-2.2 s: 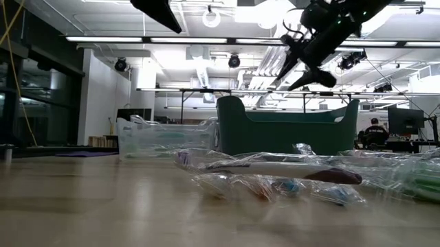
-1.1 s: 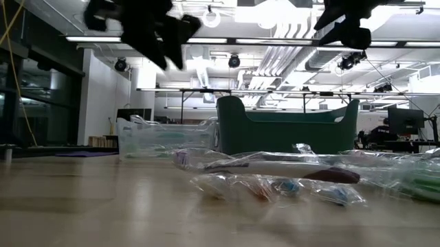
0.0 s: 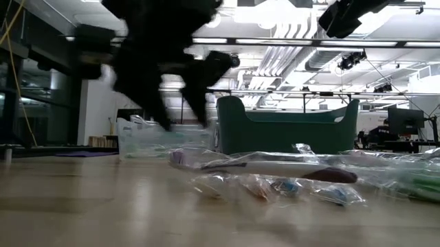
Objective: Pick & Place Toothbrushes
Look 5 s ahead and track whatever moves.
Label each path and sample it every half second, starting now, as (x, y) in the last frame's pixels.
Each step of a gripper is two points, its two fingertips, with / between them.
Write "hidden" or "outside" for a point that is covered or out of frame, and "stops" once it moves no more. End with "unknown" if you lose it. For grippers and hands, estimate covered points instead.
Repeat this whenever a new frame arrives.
wrapped maroon and white toothbrush: (265, 168) (266, 168) (265, 167) (274, 156) (289, 100) (296, 26) hidden hidden hidden hidden hidden
robot's left gripper: (206, 131)/(173, 135) (197, 163)/(162, 169) (189, 167)/(178, 169) (185, 166)/(185, 166) (201, 118)/(201, 118) (218, 46)/(218, 46) (253, 3)/(253, 3) outside outside stops
robot's right gripper: (345, 23)/(331, 35) (345, 21)/(331, 34) (344, 21)/(330, 34) (344, 21)/(330, 34) (345, 21)/(330, 34) (347, 11)/(333, 27) outside outside outside outside outside

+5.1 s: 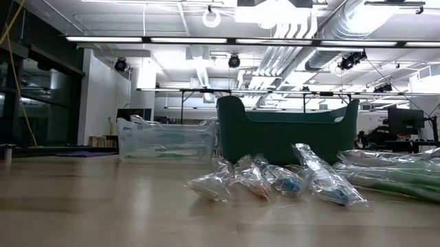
wrapped maroon and white toothbrush: hidden (285, 3) (279, 30) (267, 76) hidden hidden hidden hidden hidden hidden hidden
robot's left gripper: outside outside (218, 11)/(216, 13) (179, 29)/(173, 32) (170, 31)/(163, 34) (171, 31)/(162, 35) (170, 32)/(160, 35) (175, 32)/(166, 34) (187, 28)/(183, 30) (184, 29)/(183, 30) (179, 37)/(179, 39)
robot's right gripper: outside outside (279, 25)/(279, 25) (262, 75)/(263, 76) (266, 94)/(268, 96) (267, 99)/(274, 104) (262, 81)/(271, 90) (269, 58)/(274, 64) (263, 67)/(263, 67) (255, 97)/(255, 97) (265, 117)/(265, 117)

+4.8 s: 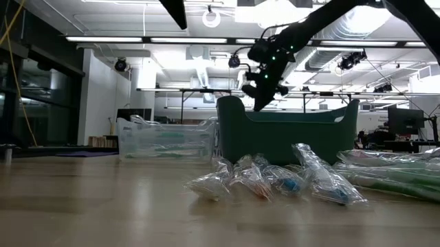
robot's left gripper: (183, 29)/(183, 30) (173, 49)/(171, 51) (172, 51)/(170, 52) (172, 51)/(169, 52) (180, 45)/(176, 47) (168, 53)/(161, 53) (168, 51)/(159, 52) (159, 38)/(148, 36) (138, 27)/(127, 23) (135, 30)/(125, 25) (135, 30)/(125, 25)
robot's right gripper: (258, 110)/(258, 110) (275, 122)/(276, 122) (297, 125)/(297, 125) (293, 94)/(293, 94) (309, 56)/(309, 56) (362, 66)/(365, 67) (410, 93)/(431, 98) outside outside outside outside

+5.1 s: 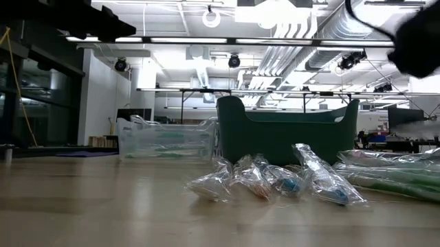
wrapped pale toothbrush: (428, 129) (359, 41) (300, 51) (291, 73) (282, 95) (276, 108) hidden hidden hidden hidden hidden
robot's left gripper: (135, 30)/(125, 25) (137, 33)/(127, 29) (138, 37)/(131, 31) (140, 39)/(134, 33) (140, 41)/(136, 35) (139, 44)/(135, 39) (138, 47)/(133, 42) (138, 47)/(133, 42) (134, 55)/(128, 51) stops
robot's right gripper: outside (343, 41)/(345, 45) (293, 49)/(294, 52) (276, 66)/(277, 67) (279, 101)/(279, 101) (283, 112)/(284, 111) (287, 110)/(287, 108) (316, 85)/(323, 86) (364, 76)/(376, 78) (403, 102)/(423, 105) (421, 141)/outside

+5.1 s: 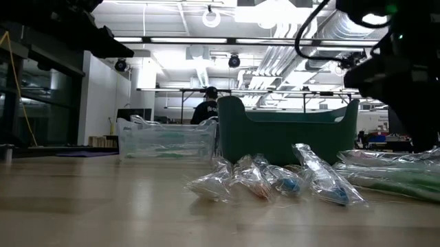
wrapped grey and white toothbrush: hidden hidden hidden (414, 124) (338, 53) (291, 61) (277, 81) (263, 100) (255, 110) (253, 112) hidden
robot's right gripper: (427, 150)/outside outside outside (407, 111)/(407, 111) (304, 41)/(304, 41) (279, 41)/(279, 41) (265, 77)/(266, 77) (264, 108)/(264, 108) (265, 110)/(265, 110) (266, 110)/(267, 110) (281, 91)/(287, 92)

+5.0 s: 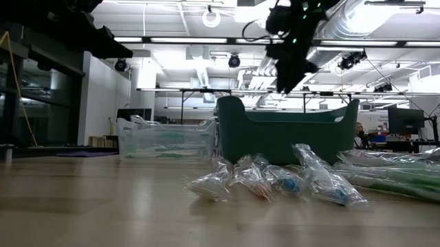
wrapped dark toothbrush: hidden hidden hidden hidden hidden hidden hidden (433, 141) (413, 120) (363, 74) (323, 37)
robot's right gripper: (281, 91)/(287, 92) (334, 66)/(344, 68) (401, 92)/(412, 92) outside outside outside outside outside outside (352, 60)/(354, 64) (273, 14)/(274, 16)

